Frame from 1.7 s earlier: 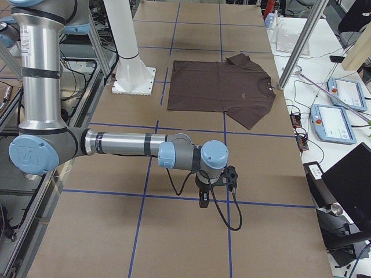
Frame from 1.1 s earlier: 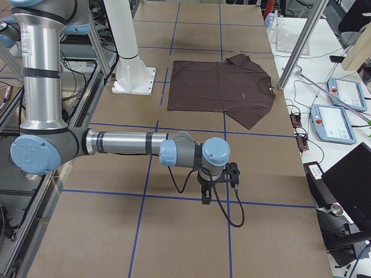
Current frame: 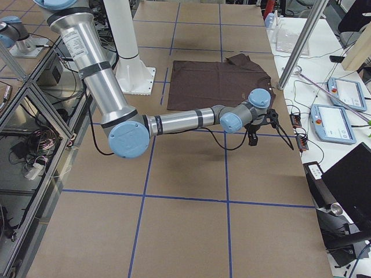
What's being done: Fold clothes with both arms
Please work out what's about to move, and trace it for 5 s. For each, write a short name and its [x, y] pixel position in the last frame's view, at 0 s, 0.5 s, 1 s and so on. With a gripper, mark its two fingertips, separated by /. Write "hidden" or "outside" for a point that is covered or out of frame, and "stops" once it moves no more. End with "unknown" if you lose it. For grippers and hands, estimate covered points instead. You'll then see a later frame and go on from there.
robot's left gripper: outside outside outside outside outside outside outside outside outside outside/[233, 4] [238, 22]/[237, 27]
robot's right gripper: [247, 127]/[250, 142] [242, 120]/[245, 133] [245, 116]/[247, 128] [247, 118]/[249, 129] [247, 120]/[249, 131] [248, 124]/[249, 126] [251, 119]/[251, 119] [252, 95]/[252, 95] [246, 87]/[247, 89] [244, 82]/[246, 90] [239, 88]/[240, 99]

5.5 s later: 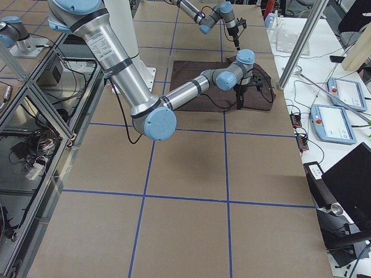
robot's left gripper: [238, 45]/[238, 50] [241, 50]/[242, 56] [242, 51]/[243, 57] [242, 52]/[243, 57] [243, 55]/[243, 55] [242, 54]/[242, 54] [243, 58]/[243, 58] [244, 68]/[244, 69] [242, 65]/[244, 70] [229, 52]/[229, 57] [223, 41]/[223, 47]
robot's right gripper: [237, 97]/[239, 109] [238, 97]/[239, 109] [238, 98]/[239, 110] [239, 98]/[239, 110] [239, 98]/[240, 110] [239, 98]/[240, 110] [239, 98]/[240, 110] [239, 98]/[240, 109] [235, 97]/[236, 108] [210, 96]/[209, 107] [182, 95]/[178, 106]

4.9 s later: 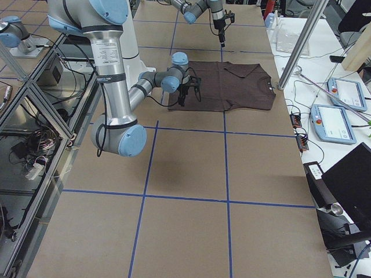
robot's left gripper: [224, 42]/[223, 48] [223, 40]/[222, 46] [223, 40]/[222, 46] [223, 40]/[222, 46] [223, 40]/[223, 46] [222, 40]/[222, 45] [198, 45]/[201, 50] [174, 59]/[178, 64] [171, 61]/[174, 65] stops
robot's right gripper: [189, 95]/[186, 106] [175, 97]/[171, 108] [173, 103]/[169, 113] [172, 107]/[170, 112] [171, 106]/[170, 109] [170, 104]/[170, 104] [171, 98]/[171, 98] [172, 95]/[172, 95] stops

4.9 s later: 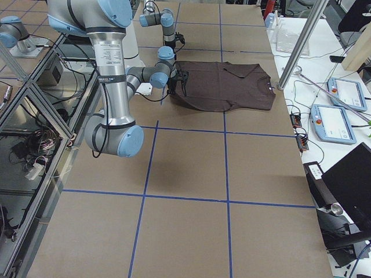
dark brown T-shirt: [221, 86] [221, 86] [221, 86] [222, 86] [222, 86] [221, 85] [217, 84] [203, 82] [206, 83] [210, 83] [213, 83]
robot's left gripper: [171, 60]/[174, 64] [173, 60]/[175, 64] [173, 60]/[176, 64] [174, 62]/[175, 63] [176, 61]/[176, 61] [175, 55]/[175, 55] [171, 49]/[171, 50] [156, 41]/[156, 41] [160, 38]/[160, 38] [189, 37]/[189, 37] [210, 40]/[210, 40]
robot's right gripper: [174, 94]/[174, 95] [174, 94]/[174, 95] [174, 94]/[174, 95] [174, 94]/[174, 95] [174, 94]/[174, 95] [175, 95]/[175, 95] [170, 92]/[170, 92] [154, 84]/[154, 84] [166, 80]/[166, 80] [201, 85]/[201, 85] [225, 87]/[225, 87]

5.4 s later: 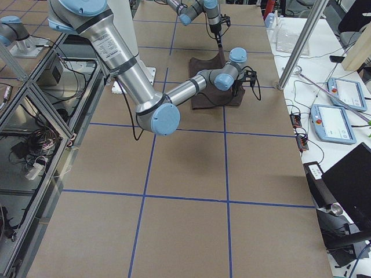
dark brown T-shirt: [216, 83] [217, 83] [217, 84] [217, 84] [217, 84] [217, 84] [216, 85] [208, 89] [201, 93] [193, 97] [184, 100]
robot's left gripper: [219, 46]/[219, 46] [223, 49]/[223, 50] [226, 50]/[226, 51] [227, 51]/[227, 52] [226, 47]/[228, 53] [226, 44]/[228, 50] [225, 43]/[228, 50] [225, 43]/[228, 49] [225, 42]/[228, 49] [225, 42]/[228, 48] [213, 47]/[216, 53]
robot's right gripper: [235, 94]/[235, 94] [237, 101]/[237, 101] [239, 96]/[239, 97] [239, 94]/[239, 95] [229, 92]/[228, 101] [208, 97]/[206, 109] [203, 100]/[201, 111] [199, 105]/[199, 107] [185, 107]/[185, 108] [152, 105]/[152, 105] [148, 97]/[146, 102]

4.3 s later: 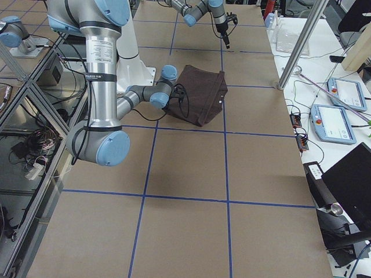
dark brown T-shirt: [197, 96] [188, 99] [179, 102] [177, 103] [177, 103] [180, 101] [190, 94] [200, 88] [206, 86] [210, 86] [213, 86]
robot's left gripper: [225, 42]/[228, 48] [221, 44]/[224, 50] [192, 55]/[196, 61] [173, 65]/[177, 71] [176, 68]/[180, 75] [180, 71]/[182, 74] [186, 69]/[187, 69] [210, 60]/[211, 61] [234, 66]/[234, 66] [242, 70]/[243, 71] [242, 62]/[245, 68]
robot's right gripper: [166, 106]/[166, 106] [142, 102]/[141, 105] [167, 85]/[163, 97] [184, 77]/[179, 90] [186, 76]/[181, 90] [186, 77]/[182, 90] [187, 78]/[182, 91] [189, 78]/[184, 92] [191, 79]/[186, 92] [193, 79]/[189, 92] [194, 81]/[191, 93]

